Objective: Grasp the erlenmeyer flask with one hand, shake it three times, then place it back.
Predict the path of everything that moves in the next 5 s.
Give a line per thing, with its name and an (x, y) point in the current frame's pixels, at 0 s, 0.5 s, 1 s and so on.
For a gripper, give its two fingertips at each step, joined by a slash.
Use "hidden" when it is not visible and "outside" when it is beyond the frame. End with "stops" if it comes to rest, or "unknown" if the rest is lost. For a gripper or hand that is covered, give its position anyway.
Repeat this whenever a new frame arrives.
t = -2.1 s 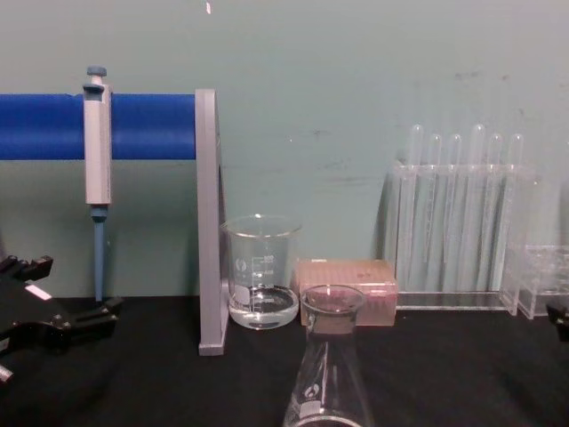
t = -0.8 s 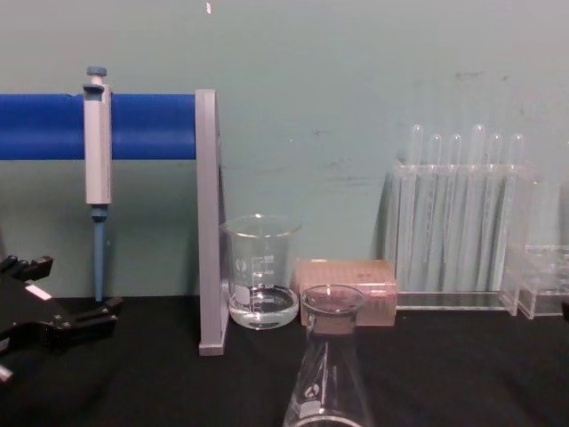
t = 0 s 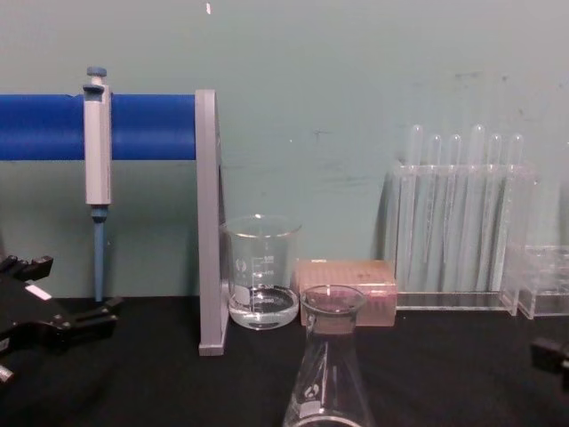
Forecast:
robot's right gripper: (542, 349)/outside (464, 353)/(504, 296) (399, 366)/(433, 305) (362, 355)/(395, 298) (342, 348)/(372, 295) (322, 353)/(350, 300) (307, 350)/(336, 299) (298, 349)/(327, 299) (295, 352)/(325, 301) stops

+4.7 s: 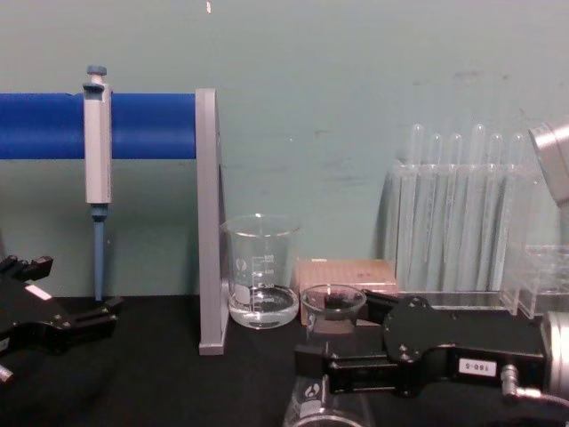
glass erlenmeyer flask: (330, 393) (330, 393) (330, 390) (330, 383) (340, 348) (363, 274) (384, 213) (381, 214) (299, 241) (304, 237) (338, 230)
robot's right gripper: (296, 352)/(325, 301) (297, 346)/(321, 305) (303, 336)/(316, 313) (303, 336)/(316, 313) (312, 292)/(327, 272) (345, 185)/(363, 172) (371, 143)/(393, 133) (369, 144)/(391, 135) (285, 165)/(308, 152) (236, 178)/(258, 163) (328, 152)/(350, 140)

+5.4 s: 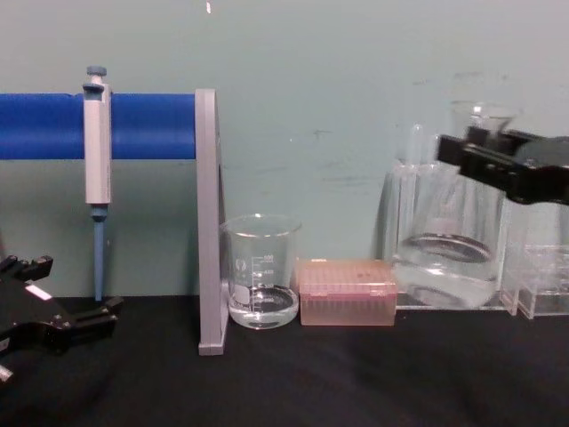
glass erlenmeyer flask: (456, 212) (521, 218) (442, 233) (363, 249) (284, 264) (403, 234) (513, 224) (461, 235) (356, 260) (317, 275) (319, 281)
robot's right gripper: (449, 144)/(472, 134) (513, 150)/(539, 142) (421, 165)/(444, 155) (276, 189)/(297, 176) (263, 186)/(285, 172) (390, 162)/(413, 151) (505, 155)/(530, 146) (449, 165)/(473, 155) (322, 186)/(344, 174) (297, 202)/(318, 188) (297, 201)/(319, 188)

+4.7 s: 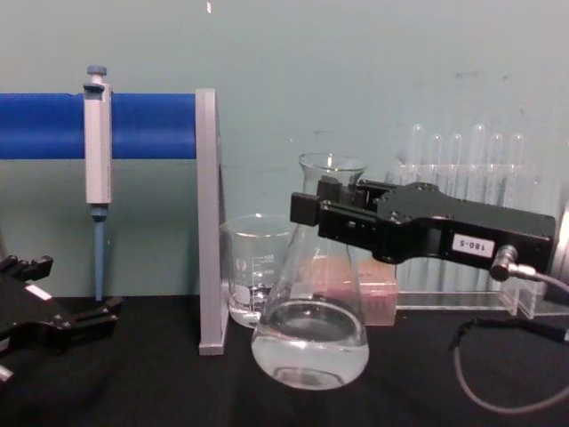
glass erlenmeyer flask: (317, 278) (320, 284) (326, 301) (332, 333) (332, 361) (329, 380) (326, 390) (324, 400) stops
robot's right gripper: (296, 201)/(318, 187) (300, 203)/(321, 189) (306, 225)/(325, 209) (310, 261)/(329, 244) (307, 293)/(325, 274) (300, 320)/(317, 300) (298, 333)/(315, 312) (296, 342)/(313, 321) stops

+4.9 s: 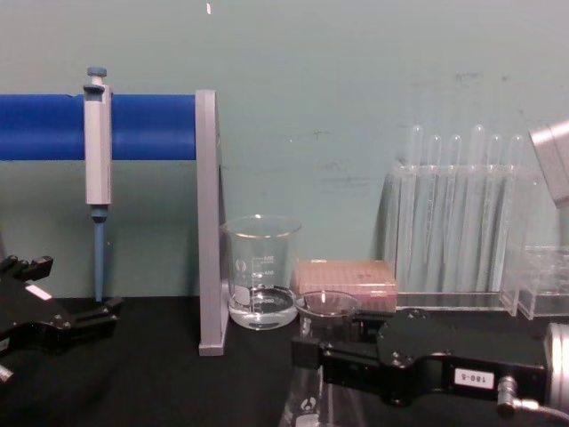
robot's right gripper: (296, 346)/(313, 325) (296, 347)/(313, 326) (289, 359)/(318, 322) (286, 362)/(323, 316) (285, 363)/(322, 316) (288, 375)/(324, 327) (334, 366)/(368, 322) (428, 336)/(464, 302) (443, 289)/(492, 265) (441, 297)/(499, 279) (441, 321)/(501, 304)

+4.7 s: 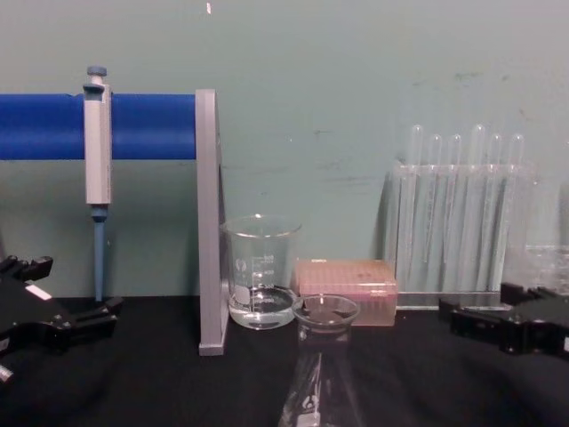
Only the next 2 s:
robot's right gripper: (444, 308)/(504, 290) (440, 325)/(500, 309) stops

